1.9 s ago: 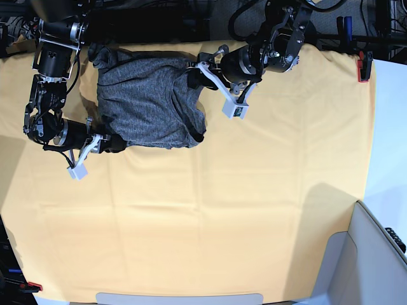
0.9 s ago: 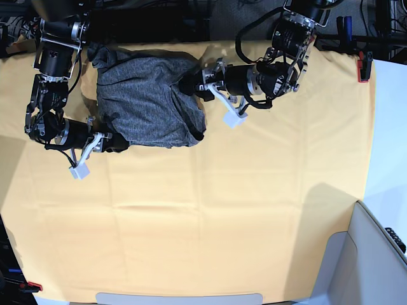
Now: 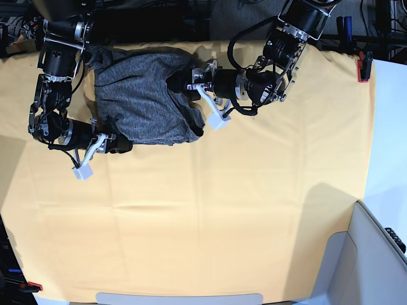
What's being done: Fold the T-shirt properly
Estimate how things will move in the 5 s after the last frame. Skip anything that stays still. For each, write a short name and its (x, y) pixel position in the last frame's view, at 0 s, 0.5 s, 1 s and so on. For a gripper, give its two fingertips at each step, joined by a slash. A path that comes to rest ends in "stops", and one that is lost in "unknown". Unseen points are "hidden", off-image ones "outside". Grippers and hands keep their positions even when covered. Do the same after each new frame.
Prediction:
dark grey T-shirt: (145, 96) (141, 93) (157, 98) (173, 103) (188, 109) (185, 109) (181, 108) (176, 107) (172, 107) stops
robot's left gripper: (181, 78)/(168, 80) (176, 71)/(174, 71) (210, 114)/(208, 115) (215, 139)/(213, 139) (212, 142)/(206, 144) (224, 146)/(215, 150) (252, 157)/(244, 160) (256, 118)/(248, 122) (223, 107)/(215, 109) (215, 115)/(210, 116) (214, 128)/(212, 128)
robot's right gripper: (131, 143)/(125, 143) (126, 140)/(124, 140) (120, 121)/(118, 122) (145, 111)/(143, 111) (164, 105)/(162, 106) (142, 106)/(140, 107) (131, 113)/(129, 114) (121, 112)/(118, 113) (121, 112)/(119, 113) (122, 111)/(119, 111) (127, 100)/(124, 101)

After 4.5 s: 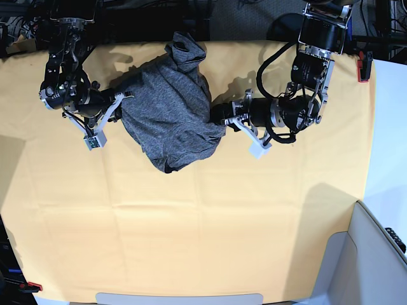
dark grey T-shirt: (170, 107) (171, 107) (173, 106) (172, 102) (168, 96) (165, 94) stops
robot's left gripper: (214, 115)/(211, 116) (214, 130)/(212, 131) (214, 141)/(212, 142) (213, 140)/(211, 141) (213, 139)/(211, 139) (214, 139)/(211, 140) (224, 155)/(221, 156) (228, 123)/(227, 123) (176, 68)/(175, 68) (190, 72)/(189, 72) (194, 72)/(194, 72)
robot's right gripper: (122, 110)/(119, 111) (128, 99)/(125, 100) (138, 95)/(136, 95) (134, 81)/(131, 81) (125, 70)/(122, 71) (126, 70)/(115, 73) (77, 97)/(63, 99) (112, 130)/(112, 130) (160, 128)/(160, 128) (159, 121)/(159, 121) (140, 151)/(139, 151)

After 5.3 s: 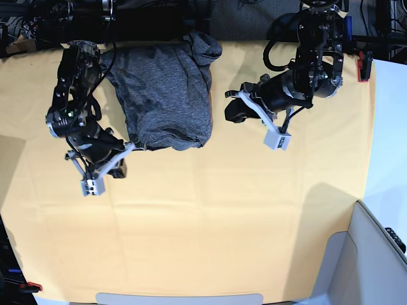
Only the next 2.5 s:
robot's left gripper: (228, 113)/(227, 113) (302, 75)/(301, 75) (300, 3)/(300, 3) outside (273, 4)/(272, 4) (264, 8)/(263, 7)
robot's right gripper: (125, 169)/(125, 169) (56, 90)/(56, 90) (78, 7)/(78, 7) outside (160, 2)/(160, 2) (166, 8)/(166, 8)

